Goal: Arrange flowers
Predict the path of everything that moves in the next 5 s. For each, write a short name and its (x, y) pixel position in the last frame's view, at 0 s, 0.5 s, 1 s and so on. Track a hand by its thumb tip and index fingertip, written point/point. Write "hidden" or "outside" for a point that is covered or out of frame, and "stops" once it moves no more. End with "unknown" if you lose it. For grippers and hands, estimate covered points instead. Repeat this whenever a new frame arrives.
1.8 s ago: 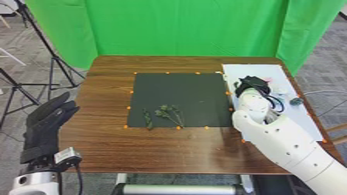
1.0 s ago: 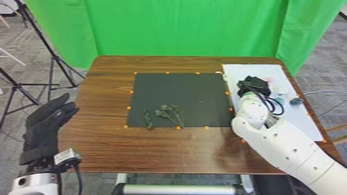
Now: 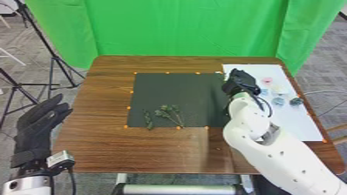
green leafy sprig: (231, 86) (208, 100) (201, 108) (198, 111) stops
right hand: (226, 91)/(230, 87) (207, 105)/(211, 101) (201, 113)/(204, 109) (198, 115)/(202, 110) (196, 113)/(205, 105) (214, 102)/(224, 93) (234, 93)/(243, 83) (243, 99)/(252, 92) (252, 98)/(260, 93) (254, 100)/(260, 96) (255, 103)/(260, 99)

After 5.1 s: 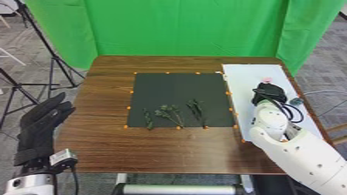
small white flower: hidden hidden (215, 83) (178, 86) hidden hidden hidden hidden hidden (141, 118) hidden
left hand: (56, 112)/(65, 93) (50, 114)/(58, 95) (43, 116)/(51, 98) (43, 118)/(50, 100) (46, 112)/(54, 94) (51, 105)/(59, 87) (53, 103)/(61, 85) (54, 102)/(63, 84) (56, 101)/(64, 83) (57, 101)/(65, 83) (54, 104)/(62, 87)
right hand: (255, 103)/(260, 99) (237, 96)/(241, 91) (218, 90)/(221, 83) (178, 93)/(178, 84) (151, 109)/(148, 99) (128, 128)/(124, 118) (132, 119)/(128, 108) (131, 118)/(127, 106) (131, 118)/(126, 106) (131, 119)/(128, 103) (125, 121)/(120, 102)

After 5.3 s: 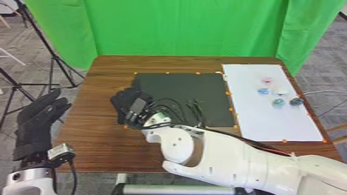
left hand: (51, 107)/(60, 90) (48, 113)/(56, 95) (48, 117)/(55, 99) (50, 118)/(57, 99) (52, 118)/(60, 100) stops
right hand: (121, 122)/(113, 101) (129, 108)/(122, 85) (146, 97)/(142, 75) (179, 92)/(180, 73) (213, 87)/(217, 71) (243, 87)/(251, 72) (258, 96)/(267, 83) (263, 103)/(273, 91) (266, 103)/(275, 91) (268, 101)/(278, 89) (271, 104)/(279, 94)

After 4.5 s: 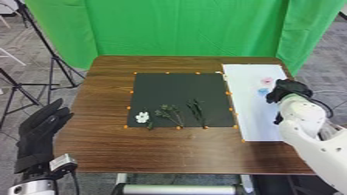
pale blue-green flower: hidden hidden hidden hidden hidden hidden hidden (175, 91) (164, 91) (150, 91) (148, 94)
left hand: (54, 118)/(62, 99) (54, 118)/(61, 99) (53, 118)/(61, 100) (53, 118)/(61, 100) (53, 118)/(61, 100) (53, 118)/(61, 100) (53, 117)/(60, 99) (52, 117)/(60, 99) (54, 115)/(62, 97) (57, 112)/(65, 94) (59, 109)/(67, 92)
right hand: (268, 101)/(278, 89) (271, 104)/(279, 94) (274, 107)/(279, 99) (276, 106)/(280, 99) (277, 102)/(281, 95) (263, 99)/(265, 92) (227, 98)/(227, 90) (191, 96)/(188, 88) (166, 96)/(162, 87) (151, 96)/(148, 86) (149, 99)/(146, 90)

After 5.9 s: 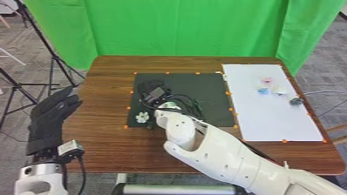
pale blue-green flower: (144, 101) (142, 104) (140, 107) stops
left hand: (63, 104)/(72, 87) (65, 104)/(73, 87) (66, 105)/(74, 87) (63, 108)/(71, 90) (55, 116)/(63, 97) (56, 120)/(63, 101) stops
right hand: (145, 105)/(142, 96) (143, 107)/(140, 97) (141, 109)/(138, 98) (138, 108)/(136, 95) (141, 100)/(139, 81) (176, 87)/(177, 68) (216, 87)/(221, 72) (250, 91)/(256, 77) (271, 97)/(277, 84) (281, 101)/(288, 88) (285, 105)/(291, 93)

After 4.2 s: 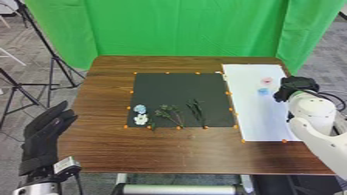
right hand: (277, 99)/(283, 86) (284, 102)/(291, 89) (286, 107)/(292, 95) (287, 107)/(292, 98) (290, 106)/(294, 98) (290, 101)/(293, 93) (289, 101)/(292, 92) (288, 105)/(292, 95) (287, 110)/(291, 98) (288, 108)/(292, 99) (290, 102)/(293, 95)

